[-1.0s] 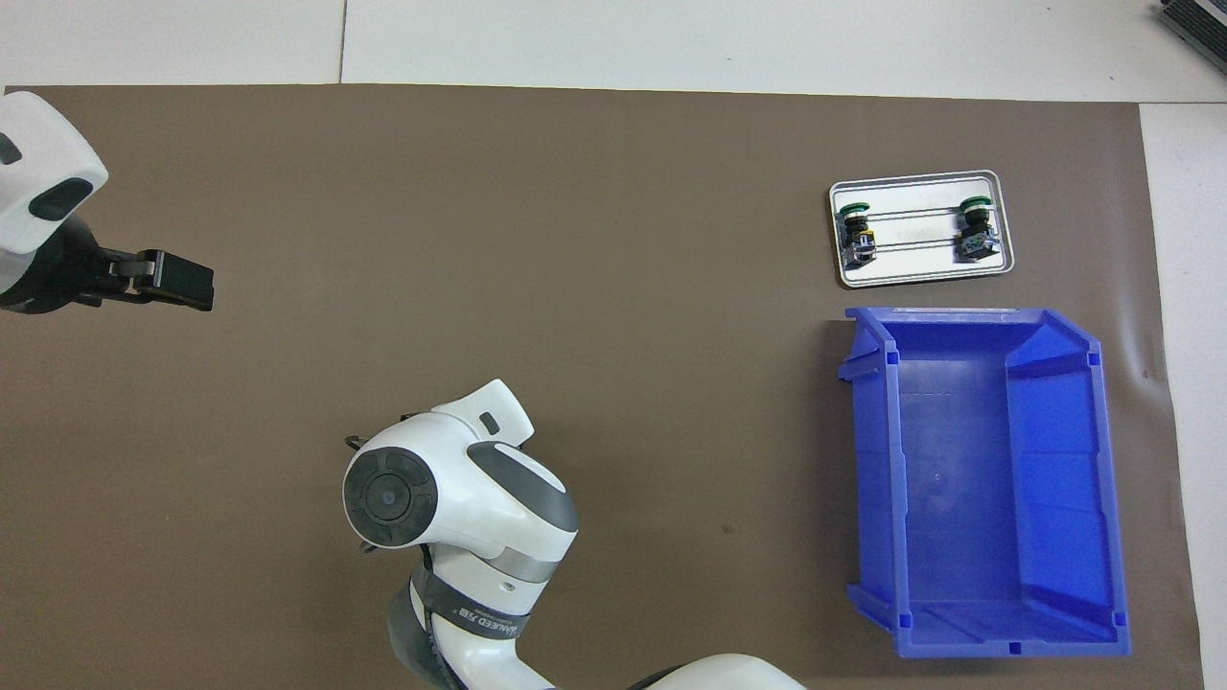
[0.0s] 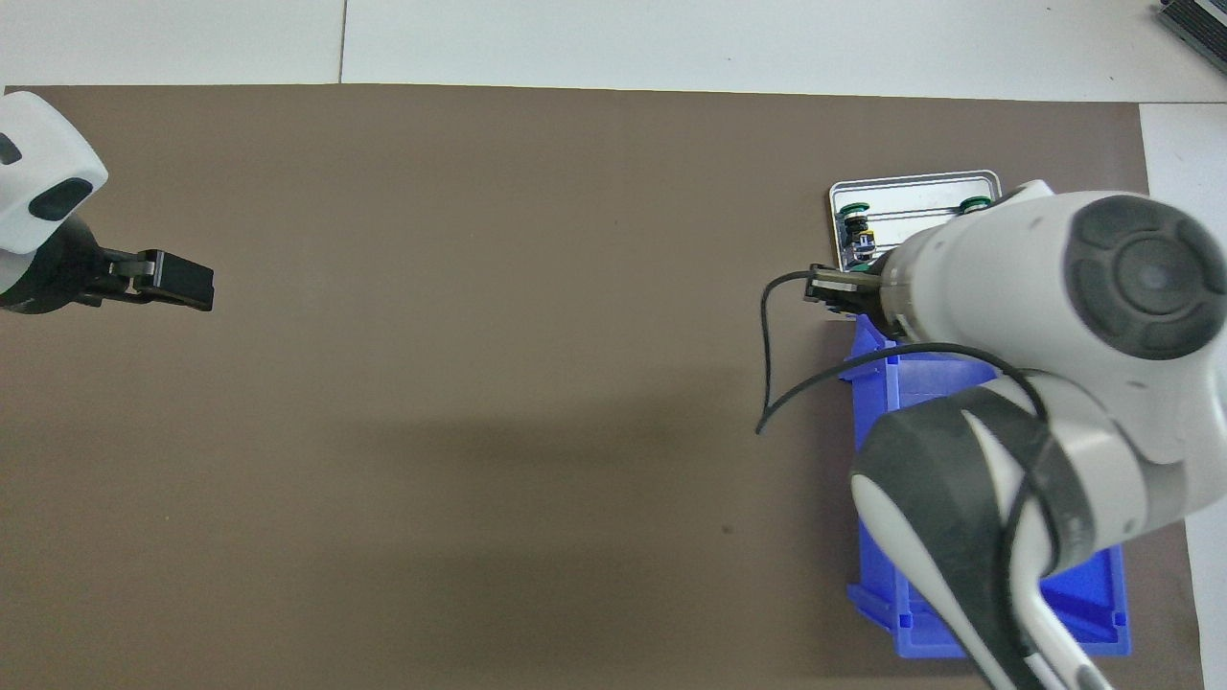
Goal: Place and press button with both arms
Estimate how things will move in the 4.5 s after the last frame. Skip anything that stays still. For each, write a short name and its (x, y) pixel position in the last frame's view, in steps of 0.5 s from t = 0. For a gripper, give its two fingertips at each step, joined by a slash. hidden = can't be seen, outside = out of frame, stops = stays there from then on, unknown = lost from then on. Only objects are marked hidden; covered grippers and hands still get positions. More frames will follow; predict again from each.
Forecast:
green push button: (853, 280) (990, 330) (985, 373) (970, 387) stops
robot's right gripper: (870, 303)/(838, 297) (999, 345)/(970, 343) (995, 385)/(969, 384) (975, 397)/(951, 396) (982, 395)/(939, 392) (1051, 355)/(974, 351) (1139, 340)/(1043, 330) (1068, 337)/(962, 323) (1213, 311)/(1090, 300) (1189, 317)/(1075, 315)

